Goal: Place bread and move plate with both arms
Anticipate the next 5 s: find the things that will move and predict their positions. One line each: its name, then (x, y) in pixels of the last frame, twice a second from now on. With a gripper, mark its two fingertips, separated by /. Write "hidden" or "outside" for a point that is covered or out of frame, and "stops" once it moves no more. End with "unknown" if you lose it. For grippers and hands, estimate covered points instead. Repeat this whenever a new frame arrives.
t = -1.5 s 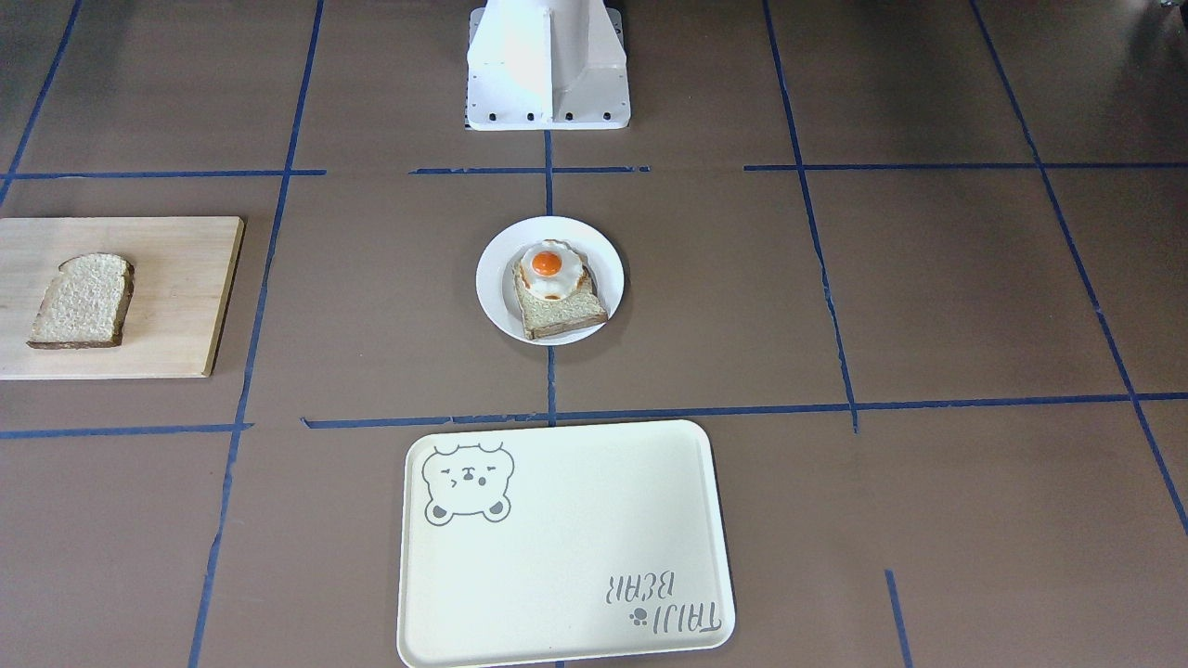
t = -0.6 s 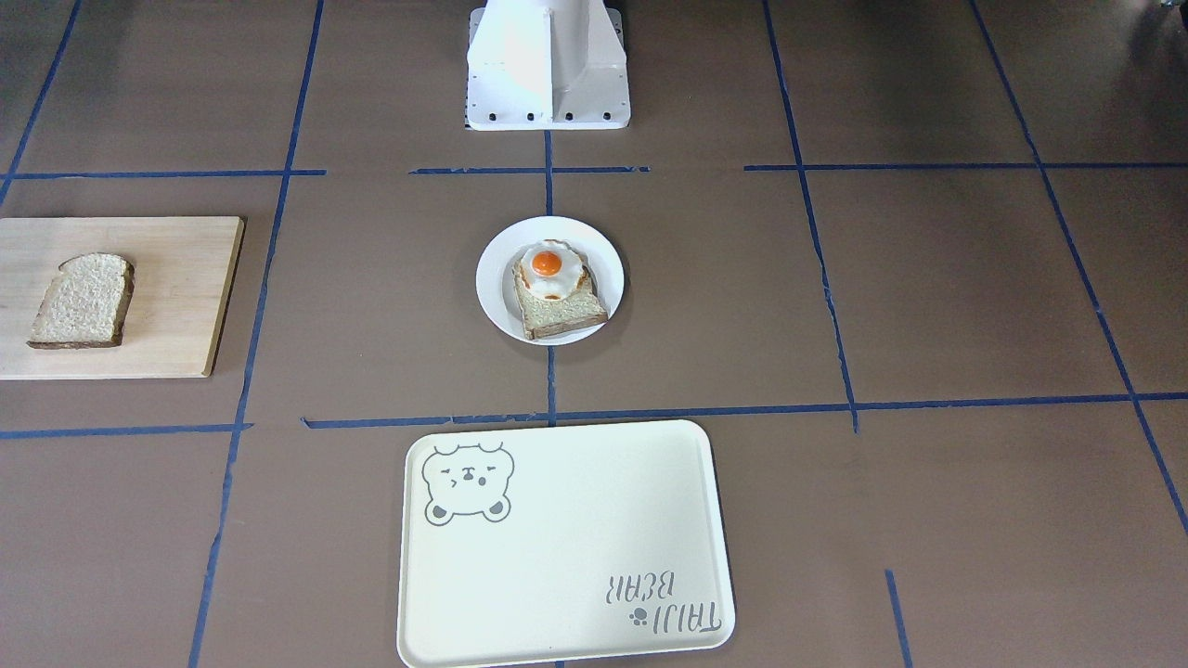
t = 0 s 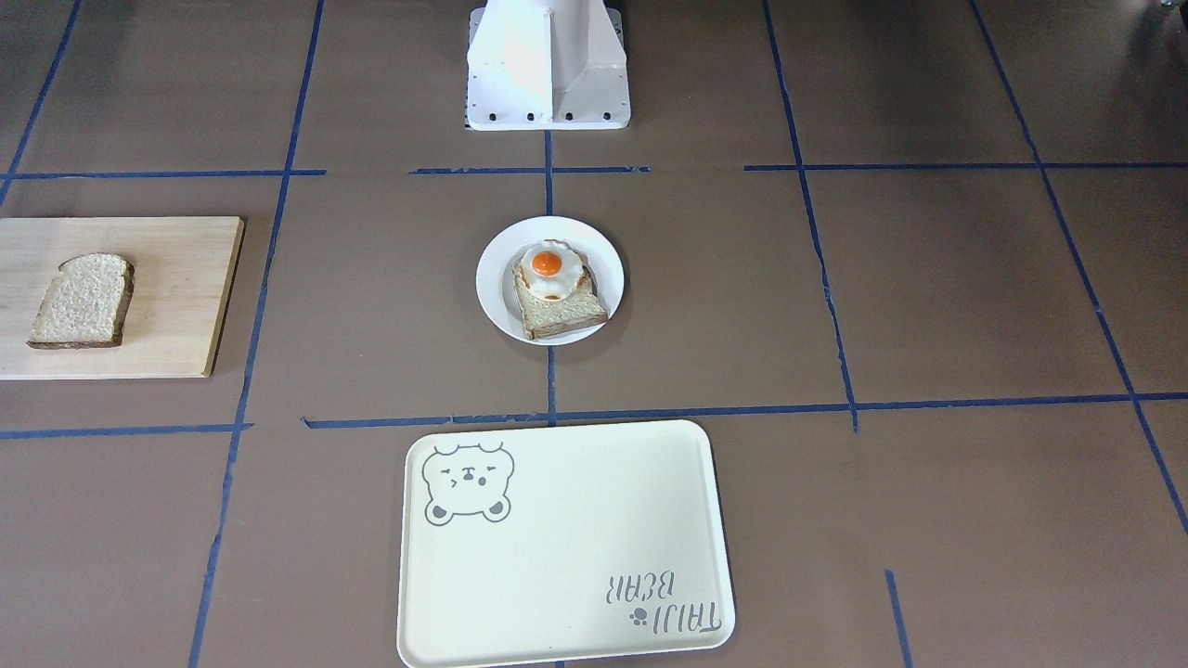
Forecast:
robot's right gripper: outside outside outside outside outside (5, 274)/outside (57, 290)/outside (70, 296)/(10, 298) (74, 298)/(22, 300) stops

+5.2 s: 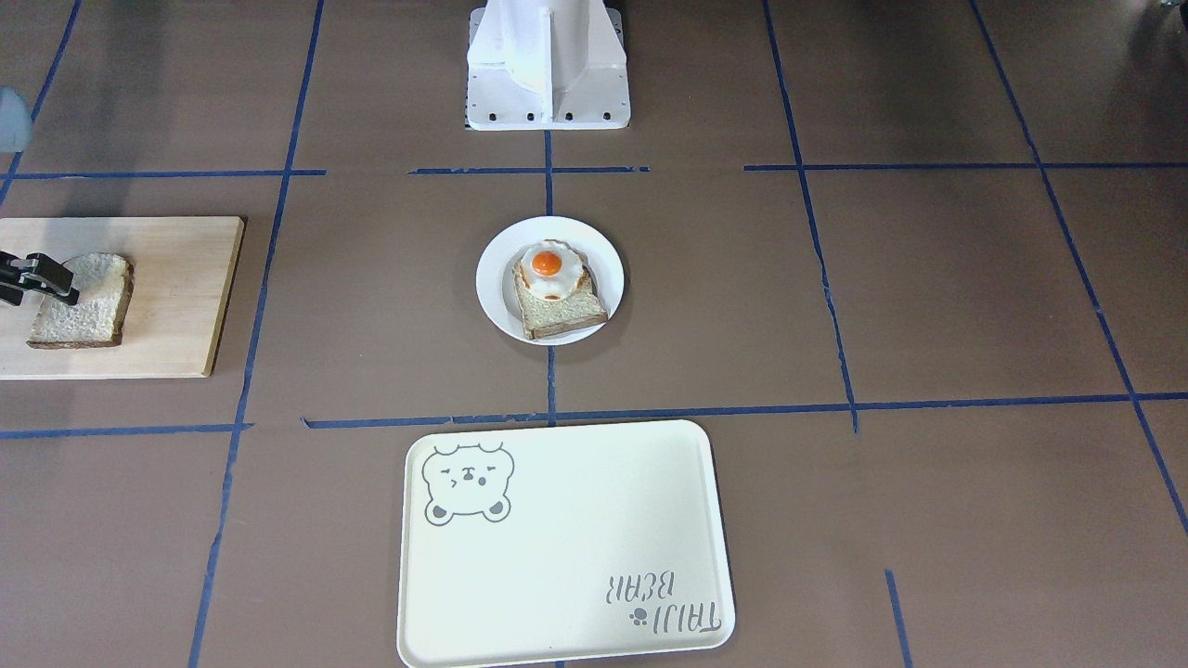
plain bread slice: (84, 301) (89, 301) (95, 302) (96, 299) (96, 295) (107, 293) (254, 280) (406, 264) (538, 245) (558, 256) (566, 265)
robot's right gripper: (73, 298)/(22, 299) (70, 301)/(35, 302) (60, 300)/(55, 300) (64, 288)/(63, 288) (57, 272)/(56, 272) (65, 269)/(65, 269) (158, 262)/(157, 263) (380, 238)/(380, 239) (514, 207)/(514, 208) (534, 221)/(534, 221) (532, 253)/(532, 253)

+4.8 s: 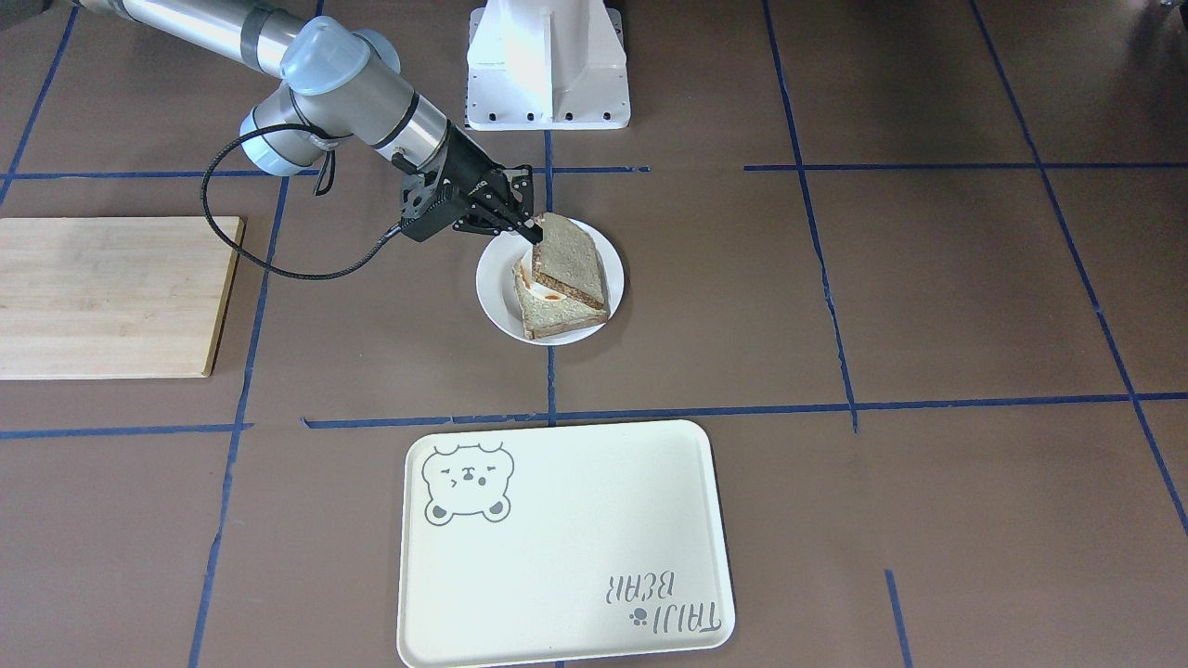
plain bread slice: (568, 262) (563, 269) (558, 277) (554, 285) stops
robot's left gripper: outside outside outside outside outside (1129, 299)/(1073, 293) (978, 303)/(936, 298) (849, 300)/(812, 297) (740, 276)/(705, 274) (659, 267)/(625, 264) (641, 276)/(613, 275)
robot's right gripper: (538, 237)/(537, 237) (524, 267)/(523, 267) (522, 277)/(515, 280) (538, 267)/(491, 288) (491, 309)/(434, 326) (379, 344)/(304, 350) (227, 352)/(129, 363) (98, 319)/(0, 339) (7, 279)/outside outside outside

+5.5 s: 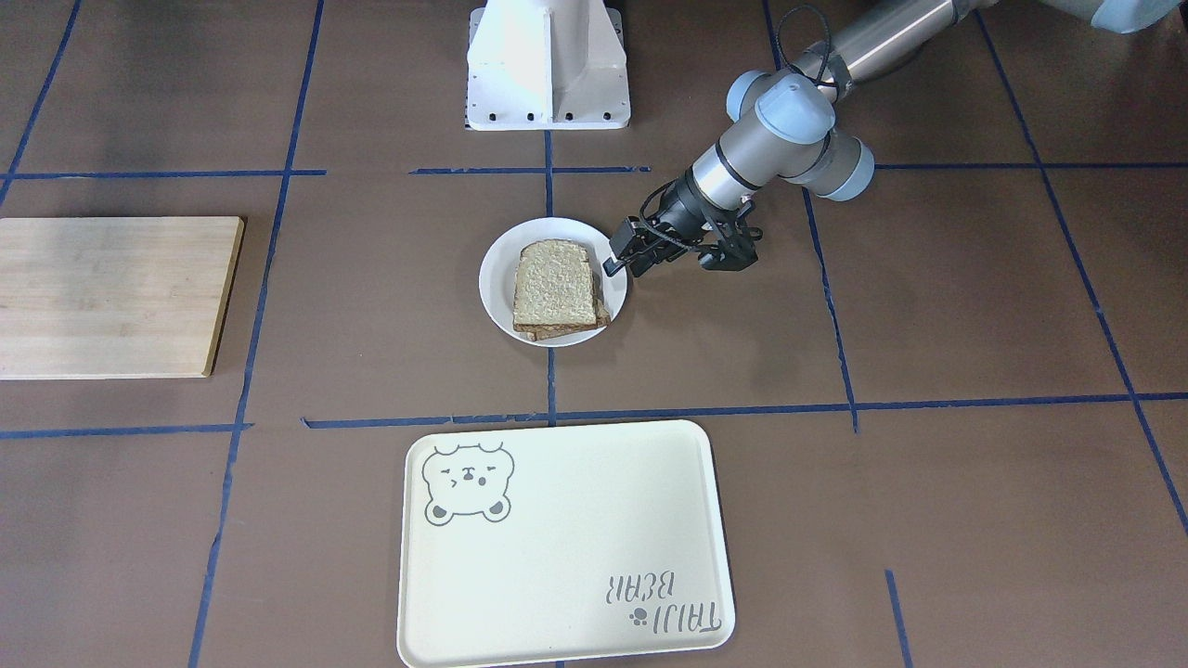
plain bread slice: (553, 286) (553, 286) (552, 286) (548, 288) (545, 289) (537, 295) (543, 317) (549, 368) (551, 436) (554, 503) (559, 540)
white round plate: (553, 282) (553, 282) (552, 282) (548, 283) (545, 284) (541, 287) (548, 306) (552, 354) (549, 418) (547, 483) (550, 518)
bread slice with fried egg: (561, 293) (561, 293) (559, 294) (556, 295) (552, 297) (547, 301) (555, 321) (561, 369) (562, 434) (564, 499) (568, 535)
robot's left gripper: (631, 273)/(606, 272) (619, 266)/(596, 265) (611, 264)/(591, 262) (607, 267)/(587, 266) (599, 266)/(588, 265) (591, 260)/(586, 260) (598, 272)/(596, 272) (601, 287)/(600, 287) (582, 353)/(581, 353) (577, 434)/(575, 435) (579, 462)/(578, 463)

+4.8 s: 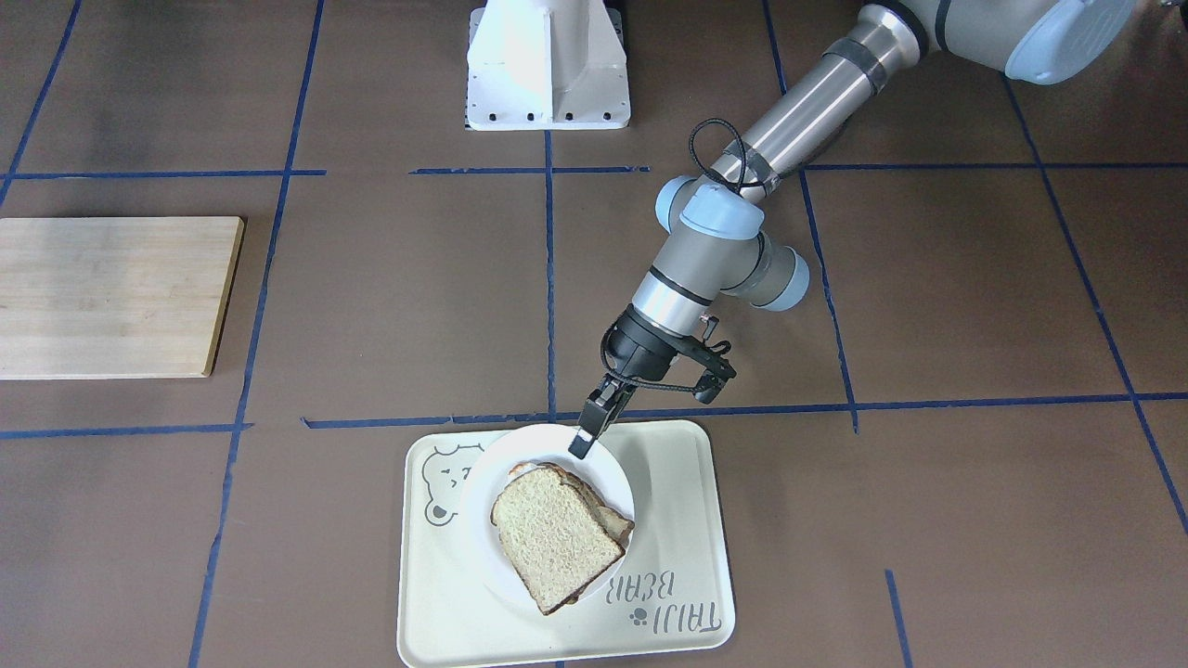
plain bread slice: (555, 538) (563, 542) (572, 547) (580, 551) stops
white round plate: (546, 516) (554, 521) (563, 525) (571, 530) stops
bread slice with fried egg: (564, 533) (572, 537) (580, 542) (588, 547) stops
robot's left gripper: (576, 454)/(575, 455) (583, 469)/(582, 470) (608, 466)/(599, 476) (728, 424)/(703, 449) (938, 406)/(908, 423) (1111, 402)/(1062, 413) outside/(1153, 346) outside outside outside outside

